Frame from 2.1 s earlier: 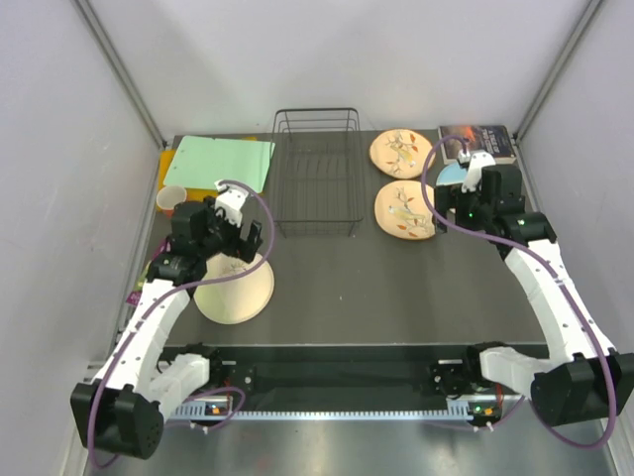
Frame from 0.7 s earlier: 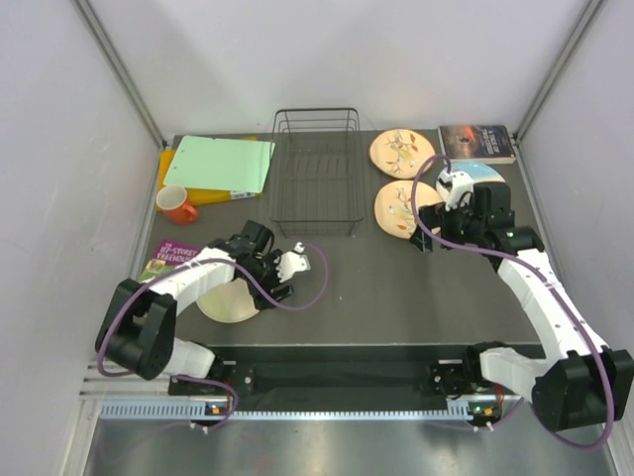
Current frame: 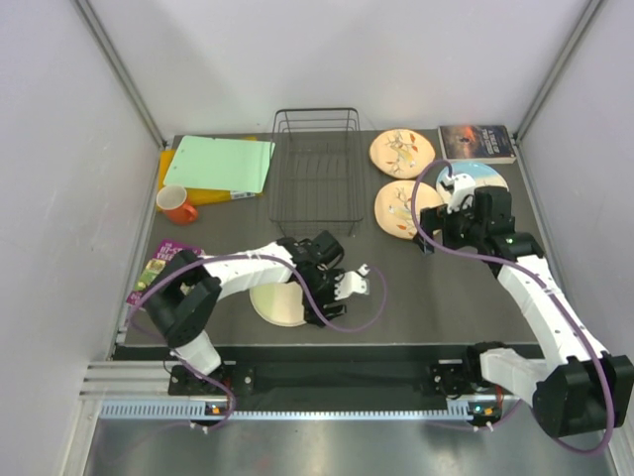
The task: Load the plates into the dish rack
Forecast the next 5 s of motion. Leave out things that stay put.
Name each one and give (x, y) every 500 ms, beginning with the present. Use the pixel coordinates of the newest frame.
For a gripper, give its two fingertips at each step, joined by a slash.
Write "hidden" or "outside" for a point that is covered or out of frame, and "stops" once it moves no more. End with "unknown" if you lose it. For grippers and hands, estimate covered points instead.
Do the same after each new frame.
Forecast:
green and cream plate: (289, 290) (321, 296) (321, 296) (322, 295) (327, 295) (343, 289) (361, 277) (371, 215) (379, 133) hidden hidden
robot's left gripper: (324, 304)/(324, 327) (361, 285)/(364, 310) (265, 231)/(288, 237) (266, 305)/(286, 296) (287, 301)/(304, 290) (306, 298)/(323, 290) (293, 298)/(313, 294) (274, 236)/(297, 240) (247, 194)/(273, 195) (222, 208)/(249, 204) (224, 208)/(250, 204)
robot's right gripper: (414, 239)/(445, 229) (416, 248)/(446, 241) (389, 282)/(409, 285) (371, 286)/(390, 296) (350, 280)/(365, 294) (346, 281)/(358, 294) (364, 274)/(366, 275) (386, 226)/(388, 224) (378, 113)/(381, 113) (352, 107)/(355, 107) (350, 103)/(353, 102)

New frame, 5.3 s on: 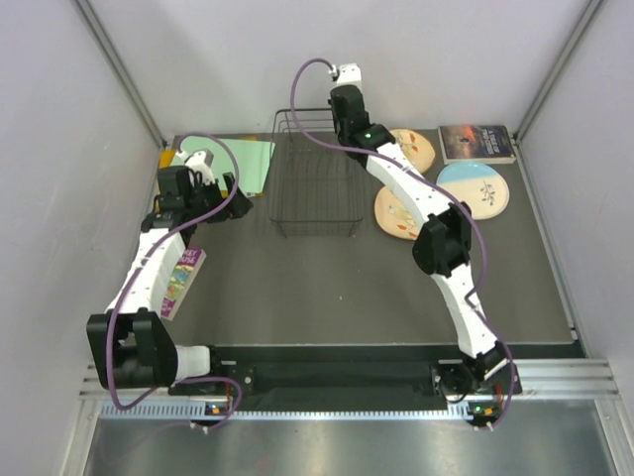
peach bird-pattern plate: (409, 209) (409, 209) (409, 209) (409, 209) (409, 209) (409, 209) (414, 234) (412, 261) (408, 270) stops
robot's left gripper: (226, 209)/(251, 204) (228, 212)/(253, 207) (230, 214)/(255, 208) (228, 208)/(252, 203) (220, 187)/(245, 188) (225, 188)/(250, 190) (234, 214)/(256, 203) (263, 253)/(285, 245) (292, 272)/(312, 267) (332, 279)/(351, 278) (363, 277)/(383, 278)
robot's right gripper: (345, 115)/(348, 114) (341, 132)/(344, 132) (330, 141)/(350, 139) (357, 117)/(391, 113) (415, 183)/(416, 183) (415, 220)/(416, 218) (411, 249)/(412, 247) (389, 288)/(388, 286) (427, 225)/(442, 212) (445, 255)/(454, 250) (439, 257)/(443, 253)

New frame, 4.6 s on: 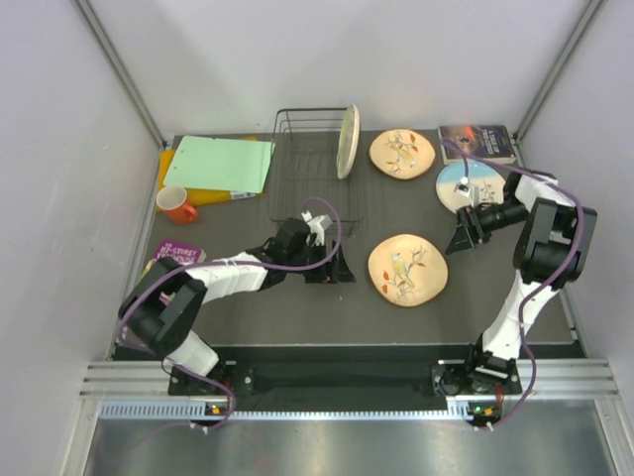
peach bird-pattern plate: (408, 270) (408, 270) (407, 275) (406, 279) (405, 282) (406, 285) (412, 286) (412, 287) (437, 208) (432, 114) (320, 95)
robot's left gripper: (336, 280)/(355, 279) (364, 278)/(385, 279) (379, 278)/(400, 280) (380, 280)/(400, 283) (359, 290)/(381, 293) (375, 291)/(396, 287) (383, 289)/(404, 285) (383, 284)/(403, 281) (339, 251)/(354, 267) (269, 187)/(269, 187) (240, 197)/(240, 197)
robot's right gripper: (446, 253)/(454, 249) (437, 259)/(441, 256) (425, 269)/(426, 269) (418, 270)/(419, 271) (419, 270)/(420, 272) (420, 272)/(421, 275) (417, 272)/(419, 276) (414, 278)/(414, 279) (446, 200)/(448, 198) (442, 107)/(446, 106) (326, 86)/(332, 83)

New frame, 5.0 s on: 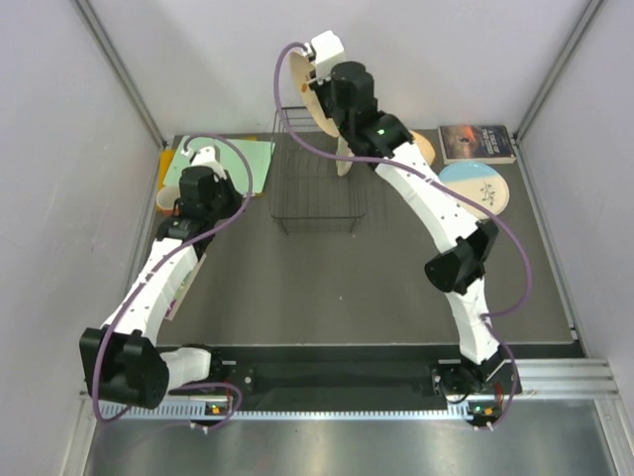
peach bird-pattern plate: (316, 94) (320, 97) (325, 97) (333, 119) (339, 128) (334, 122) (326, 114) (324, 114) (328, 123) (331, 138) (332, 140)
robot's left gripper: (240, 197)/(240, 197) (244, 208)/(244, 208) (238, 215)/(238, 215) (241, 225)/(241, 225) (243, 226)/(243, 226) (243, 226)/(243, 226) (246, 231)/(246, 231) stops
robot's right gripper: (326, 86)/(332, 84) (322, 89)/(327, 88) (328, 96)/(333, 95) (334, 107)/(338, 107) (342, 116)/(347, 116) (337, 115)/(342, 115) (328, 110)/(332, 109) (327, 111)/(331, 110) (333, 114)/(337, 113) (330, 130)/(334, 129) (323, 130)/(344, 128)

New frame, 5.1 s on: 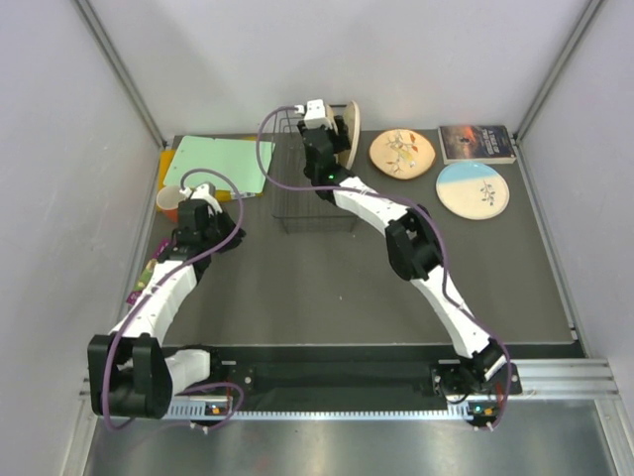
blue and cream plate: (473, 190) (473, 190) (473, 190) (473, 190) (463, 206) (443, 237) (430, 254) (428, 254) (427, 256) (425, 260) (426, 268)
robot's left gripper: (243, 233)/(243, 233) (223, 210)/(253, 202) (229, 174)/(264, 183) (272, 187)/(298, 206) (271, 179)/(298, 197) (242, 184)/(275, 195) (208, 195)/(244, 200) (283, 243)/(307, 249) (346, 272)/(362, 289) (377, 271)/(392, 285) (388, 269)/(404, 280)
robot's right gripper: (323, 128)/(344, 126) (342, 70)/(385, 63) (470, 147)/(472, 146) (447, 199)/(455, 191) (452, 215)/(459, 204) (424, 262)/(425, 234) (394, 299)/(385, 269) (451, 200)/(476, 183) (451, 234)/(463, 228) (447, 247)/(454, 240) (445, 260)/(452, 257)

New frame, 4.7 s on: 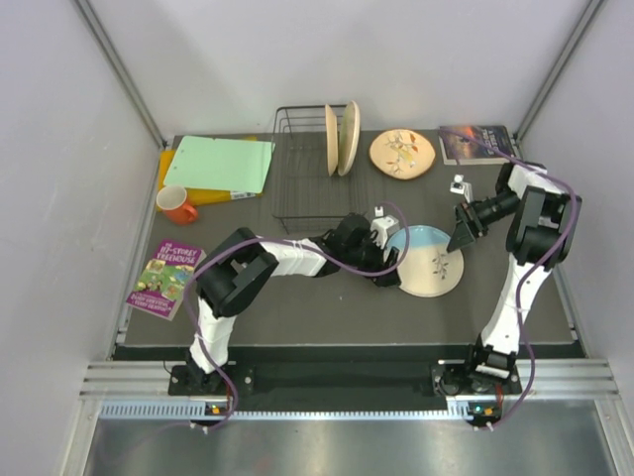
green and cream plate: (349, 138) (349, 138) (349, 138) (349, 138) (349, 138) (349, 138) (349, 138) (351, 138) (371, 139) stops
peach bird-pattern plate: (332, 140) (332, 140) (332, 140) (332, 140) (332, 140) (332, 140) (332, 140) (334, 140) (353, 141) stops
blue and cream plate: (424, 261) (427, 272) (424, 276) (426, 270) (432, 247) (435, 212) (427, 167) (388, 116) (345, 107) (321, 100) (323, 108)
black wire dish rack: (319, 168) (319, 168) (319, 168) (319, 168) (319, 168) (319, 168) (319, 168) (321, 168) (341, 168) stops
robot's left gripper: (385, 270)/(401, 282) (390, 268)/(406, 279) (389, 261)/(406, 271) (373, 231)/(391, 254) (293, 129)/(319, 150) (240, 143)/(268, 150) (250, 159)/(250, 159) (274, 165)/(274, 165) (293, 167)/(293, 167) (250, 161)/(250, 161) (230, 182)/(230, 182)
robot's right gripper: (446, 252)/(453, 248) (434, 266)/(439, 273) (433, 278)/(433, 279) (436, 272)/(437, 273) (443, 254)/(445, 253) (441, 229)/(444, 227) (444, 164)/(447, 162) (396, 119)/(399, 117) (353, 114)/(356, 112) (332, 100)/(335, 99) (320, 116)/(323, 115)

